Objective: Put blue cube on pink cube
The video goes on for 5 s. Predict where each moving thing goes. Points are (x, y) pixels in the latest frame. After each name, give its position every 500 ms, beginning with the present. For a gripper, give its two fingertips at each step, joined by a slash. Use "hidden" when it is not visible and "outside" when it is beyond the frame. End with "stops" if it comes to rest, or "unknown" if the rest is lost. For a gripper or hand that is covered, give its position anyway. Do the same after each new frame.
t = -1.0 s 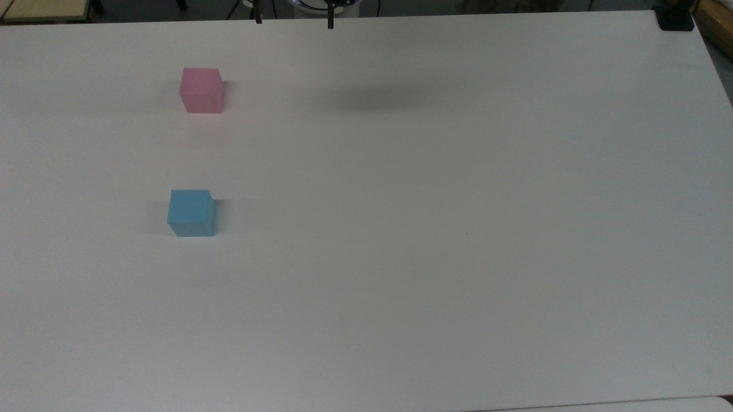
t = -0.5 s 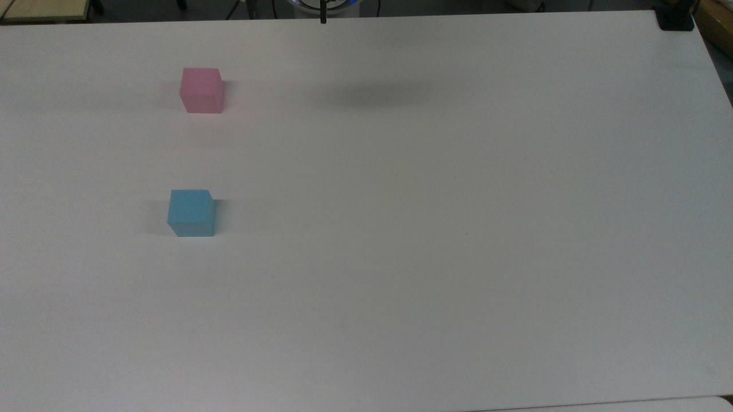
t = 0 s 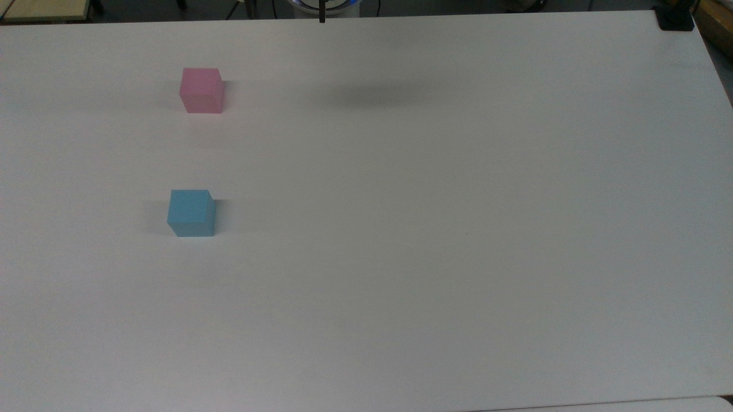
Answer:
blue cube: (191, 213) (191, 213) (191, 213) (191, 213) (191, 213) (191, 213) (191, 213) (189, 215) (179, 191) (166, 146) (157, 120)
gripper: (250, 13)/(315, 16) (178, 5)/(243, 6) (115, 25)/(179, 27) (119, 113)/(178, 116) (139, 177)/(195, 179) (168, 202)/(221, 204) (173, 211)/(222, 213) (179, 218)/(211, 219) (166, 198)/(201, 200) (151, 143)/(190, 146) (140, 124)/(181, 127)

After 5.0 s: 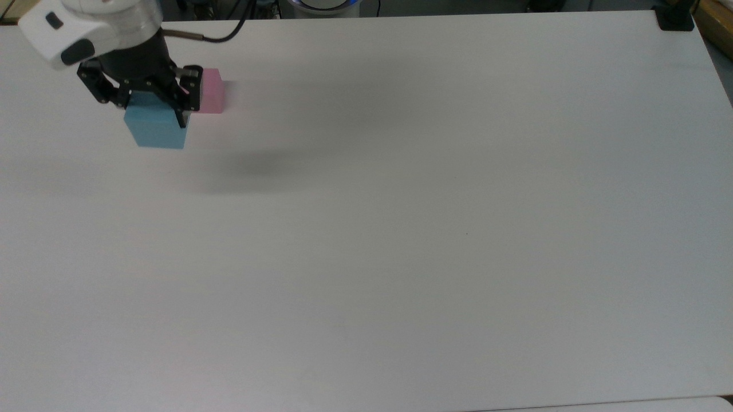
blue cube: (156, 118) (178, 38) (195, 11) (194, 42) (185, 55) (190, 68) stops
gripper: (140, 119)/(181, 123) (163, 22)/(202, 22) (180, 21)/(215, 21) (180, 53)/(212, 54) (171, 63)/(202, 64) (178, 76)/(208, 78) (174, 76)/(219, 79) (159, 60)/(209, 63) (157, 22)/(214, 22) outside outside

